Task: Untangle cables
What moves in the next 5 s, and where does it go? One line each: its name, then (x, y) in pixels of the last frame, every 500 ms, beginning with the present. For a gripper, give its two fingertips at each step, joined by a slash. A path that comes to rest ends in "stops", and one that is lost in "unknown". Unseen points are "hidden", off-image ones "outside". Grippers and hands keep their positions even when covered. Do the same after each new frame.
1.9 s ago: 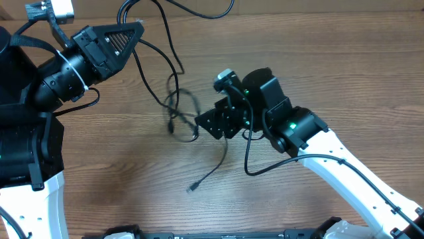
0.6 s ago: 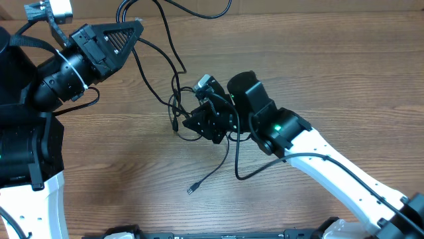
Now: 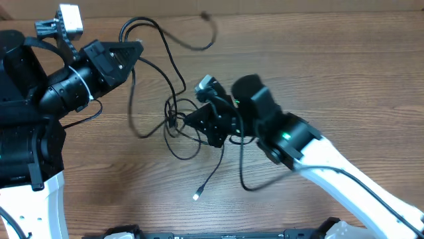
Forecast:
long thick black cable: (161, 66) (159, 66) (158, 65) (195, 63) (242, 60) (286, 40) hidden hidden hidden (407, 53) (400, 50)
medium black cable: (191, 136) (191, 138) (191, 141) (196, 145) (202, 151) stops
thin black cable: (183, 127) (180, 128) (177, 129) (182, 143) (187, 163) (191, 158) stops
robot's left gripper: (139, 46)/(139, 46) (137, 44)/(138, 44) (139, 45)/(139, 45) (119, 83)/(148, 67) (88, 99)/(126, 82) (96, 100)/(134, 86) (99, 105)/(137, 94) (94, 113)/(134, 103) (92, 113)/(129, 103) stops
robot's right gripper: (188, 119)/(188, 118) (184, 121)/(194, 108) (172, 106)/(179, 97) (195, 92)/(196, 92) outside outside outside outside outside outside outside

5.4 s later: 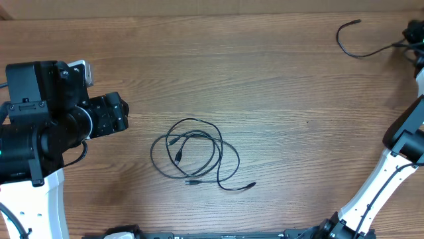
long thick black cable: (391, 45) hidden hidden (388, 26) (388, 45) stops
robot's left gripper: (95, 116)/(127, 108) (96, 113)/(125, 105) (96, 109)/(125, 103) (112, 102)/(133, 96) (117, 86)/(138, 80) (114, 87)/(136, 81) (108, 92)/(131, 86) (88, 86)/(117, 79) (85, 88)/(117, 80) (83, 89)/(115, 81) (82, 92)/(114, 84)
robot's right gripper: (418, 16)/(418, 16) outside outside outside outside outside outside (234, 54)/(263, 57) (201, 115)/(211, 100) (205, 128)/(214, 113) (205, 125)/(205, 125)

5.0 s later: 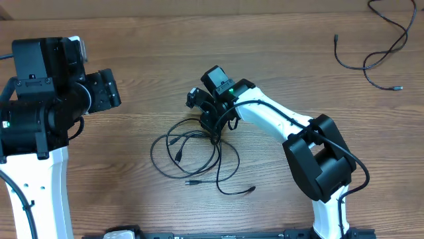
medium black cable: (201, 155) (184, 66) (243, 41) (321, 28) (388, 20) hidden (417, 90) (414, 90) stops
thin black cable: (192, 157) (190, 145) (218, 91) (227, 83) (231, 86) stops
robot's left gripper: (82, 92)/(114, 84) (81, 94)/(114, 86) (79, 96)/(113, 88) (79, 96)/(112, 89) (78, 93)/(112, 85) (78, 94)/(112, 87) (79, 98)/(112, 91) (79, 100)/(113, 93) stops
robot's right gripper: (205, 125)/(205, 125) (201, 1)/(201, 1) outside outside outside outside outside outside outside (272, 19)/(301, 18) (235, 41)/(258, 61)

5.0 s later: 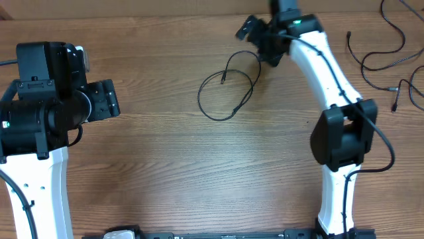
robot's left gripper: (80, 103)/(114, 96) (81, 104)/(114, 97) (81, 104)/(114, 97) (81, 104)/(114, 97) (81, 106)/(114, 100) (81, 105)/(114, 98) (80, 100)/(113, 94) (84, 99)/(116, 94) (86, 100)/(117, 94) (86, 99)/(116, 94) (91, 97)/(119, 92)
robot's right gripper: (237, 39)/(260, 58) (244, 74)/(262, 97) (245, 81)/(261, 104) (251, 92)/(256, 99) (252, 94)/(252, 94) (256, 75)/(256, 75) (281, 31)/(281, 31) (255, 51)/(277, 61) (248, 95)/(270, 105) (240, 92)/(266, 105) (247, 81)/(269, 98)

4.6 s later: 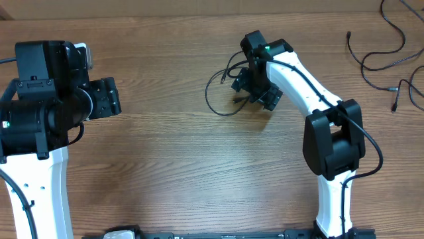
thin black cable: (237, 84) (237, 84) (237, 84) (237, 82) (246, 83) (266, 88) (272, 89) (274, 90) (274, 90) (268, 89) (261, 88)
robot's left gripper: (86, 98)/(116, 93) (92, 97)/(119, 92) (92, 98)/(120, 93) (92, 99)/(120, 94) (92, 98)/(120, 93) (92, 97)/(120, 92) (91, 93)/(119, 89) (115, 79)/(141, 77) (118, 80)/(144, 79) (118, 82)/(144, 80) (118, 85)/(144, 84)
robot's right gripper: (242, 91)/(266, 106) (248, 81)/(269, 98) (254, 95)/(256, 97) (256, 97)/(256, 97) (265, 44)/(265, 44) (360, 40)/(360, 40) outside (322, 50)/(346, 65) (275, 88)/(298, 103) (267, 104)/(288, 112) (260, 104)/(261, 104)

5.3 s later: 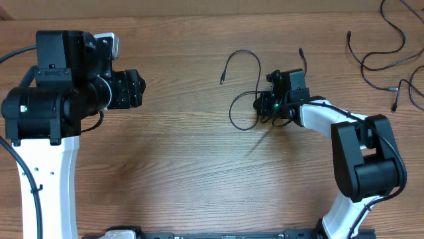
thin black cable: (257, 88) (256, 67) (289, 35) (347, 55) (407, 113) hidden hidden (416, 129) (408, 142) (406, 150) (405, 151)
robot's left gripper: (118, 86)/(144, 84) (118, 87)/(144, 85) (119, 87)/(144, 85) (115, 86)/(141, 85) (107, 89)/(134, 87) (106, 89)/(132, 86) (106, 89)/(132, 87) (106, 91)/(132, 89) (107, 92)/(132, 90) (106, 89)/(132, 87) (105, 83)/(132, 80)
robot's right gripper: (256, 106)/(256, 106) (255, 86)/(255, 86) (296, 5)/(296, 5) outside outside outside outside outside outside outside outside

